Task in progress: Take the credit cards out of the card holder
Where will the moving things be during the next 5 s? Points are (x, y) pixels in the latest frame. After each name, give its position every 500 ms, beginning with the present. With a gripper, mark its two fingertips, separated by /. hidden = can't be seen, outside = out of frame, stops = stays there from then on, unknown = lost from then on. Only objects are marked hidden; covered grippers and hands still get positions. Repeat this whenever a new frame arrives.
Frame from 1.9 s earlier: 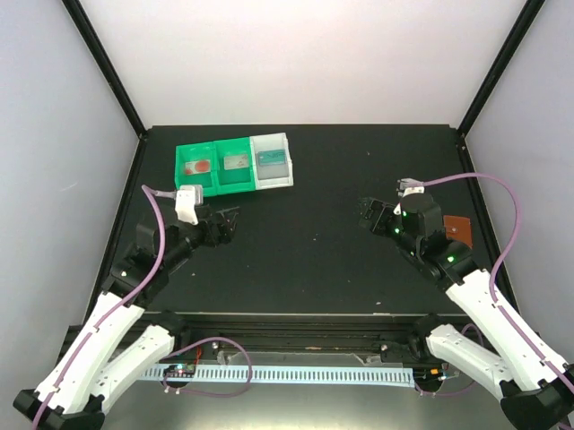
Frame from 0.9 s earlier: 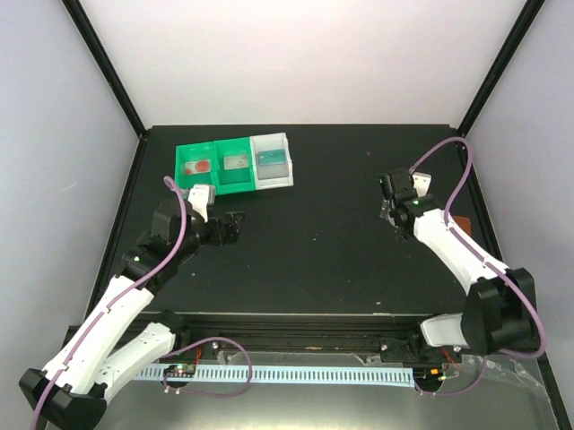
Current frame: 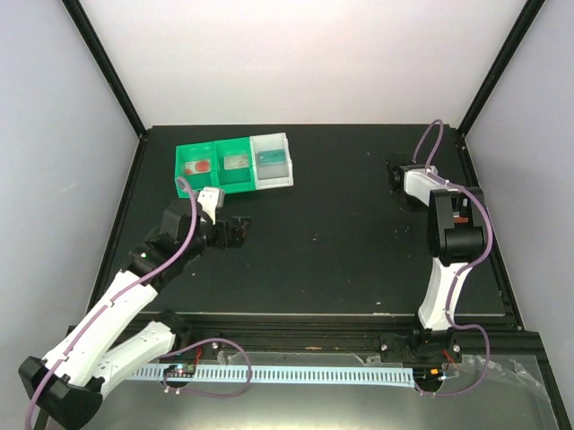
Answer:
brown leather card holder: (458, 232) hidden hidden hidden hidden hidden (369, 224) (333, 238) (314, 243) (303, 246) (302, 246)
robot's left gripper: (217, 215)/(249, 220) (215, 212)/(249, 217) (211, 208)/(245, 213) (206, 209)/(241, 213) (207, 212)/(241, 217) (216, 214)/(248, 222) (223, 220)/(252, 228) (227, 223)/(257, 228) (229, 228)/(258, 231) (235, 236)/(263, 238) (252, 248)/(273, 248)
robot's right gripper: (431, 206)/(445, 205) (439, 217)/(450, 216) (445, 221)/(453, 220) (447, 224)/(453, 223) (450, 224)/(450, 224) (426, 215)/(426, 215) (368, 209)/(368, 209) (330, 221)/(330, 221) (295, 234)/(296, 234) (302, 241)/(309, 239) (311, 241)/(320, 240)

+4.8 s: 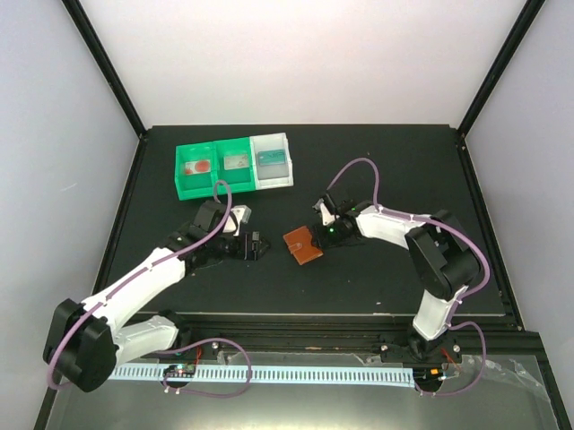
brown leather card holder: (303, 245) (299, 248) (294, 253) (288, 258) (286, 256) (286, 256) (285, 256) (286, 255) (289, 257) (292, 257) (294, 256)
robot's left gripper: (247, 245)/(270, 246) (256, 249)/(275, 249) (265, 249)/(278, 248) (273, 261)/(286, 259) (270, 264)/(284, 262) (270, 263)/(282, 262) (273, 262)/(281, 261) (275, 260)/(276, 260) (273, 259)/(273, 259) (276, 259)/(277, 259) (277, 255)/(277, 255)
robot's right gripper: (313, 243)/(321, 242) (309, 242)/(315, 242) (309, 251)/(309, 251) (296, 255)/(296, 255) (292, 252)/(292, 252) (291, 252)/(291, 252) (291, 252)/(291, 252) (291, 252)/(291, 252) (299, 253)/(299, 253) (299, 257)/(308, 256) (289, 260)/(305, 255)

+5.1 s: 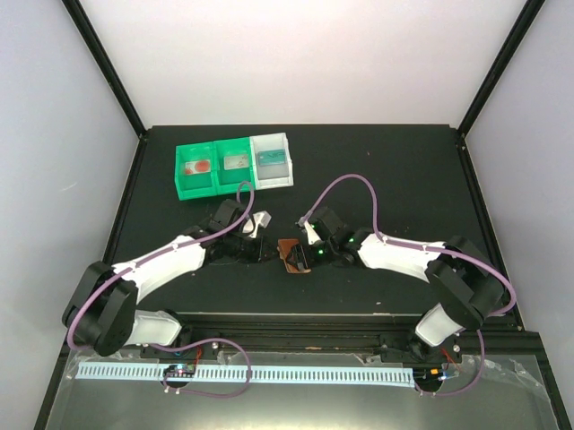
robot's left gripper: (277, 254)/(278, 254) (277, 254)/(277, 254) (277, 252)/(277, 252) (275, 254)/(276, 254) (271, 256)/(272, 256) (265, 256)/(265, 256) (251, 258)/(253, 258) (248, 254)/(260, 252) (252, 250)/(267, 247) (256, 254)/(269, 250) (262, 258)/(272, 255)
robot's right gripper: (287, 260)/(304, 255) (285, 258)/(302, 253) (287, 259)/(305, 253) (293, 257)/(307, 252) (294, 255)/(306, 251) (307, 252)/(311, 251) (312, 259)/(313, 259) (311, 264)/(311, 264) stops

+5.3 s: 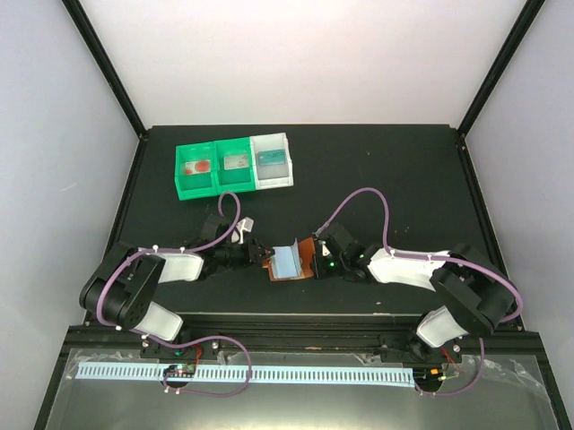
brown leather card holder: (292, 260) (294, 262) (292, 267) (292, 270) stops
robot's right gripper: (311, 266)/(312, 266) (312, 269)/(317, 269) (305, 260)/(320, 258) (279, 260)/(295, 256) (277, 267)/(296, 263) (274, 268)/(294, 265) (274, 268)/(293, 265) (280, 268)/(295, 265) (284, 268)/(302, 264) (294, 266)/(309, 263) (289, 263)/(308, 258)

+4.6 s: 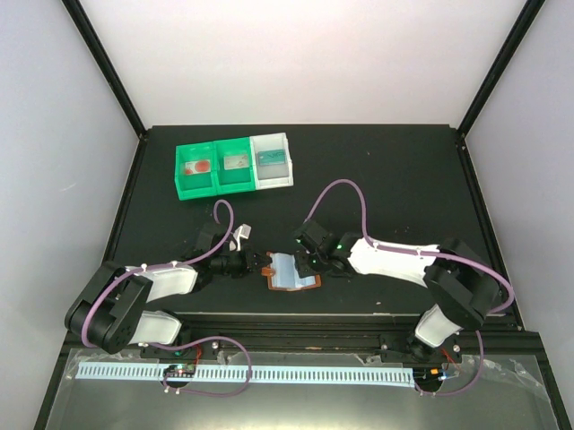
robot's right gripper: (296, 266)/(312, 262) (285, 266)/(304, 261) (276, 270)/(295, 265) (275, 272)/(295, 267) (282, 271)/(302, 265) (293, 267)/(313, 261) (308, 262)/(325, 256) (289, 261)/(301, 257) (275, 274)/(292, 269) stops

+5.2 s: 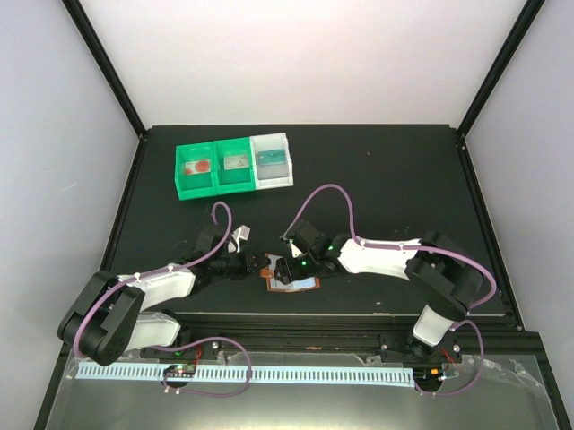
robot's left gripper: (268, 262)/(269, 262) (268, 262)/(269, 262) (268, 262)/(269, 262) (268, 262)/(269, 262) (268, 262)/(269, 262) (264, 259)/(270, 256) (262, 254)/(273, 250) (279, 263)/(288, 260) (280, 266)/(288, 263) (284, 266)/(285, 265) (285, 265)/(286, 265)
robot's right gripper: (276, 276)/(293, 271) (277, 275)/(294, 270) (279, 273)/(297, 268) (285, 271)/(303, 266) (293, 269)/(311, 264) (300, 267)/(314, 263) (303, 265)/(307, 264) (306, 270)/(310, 269) stops

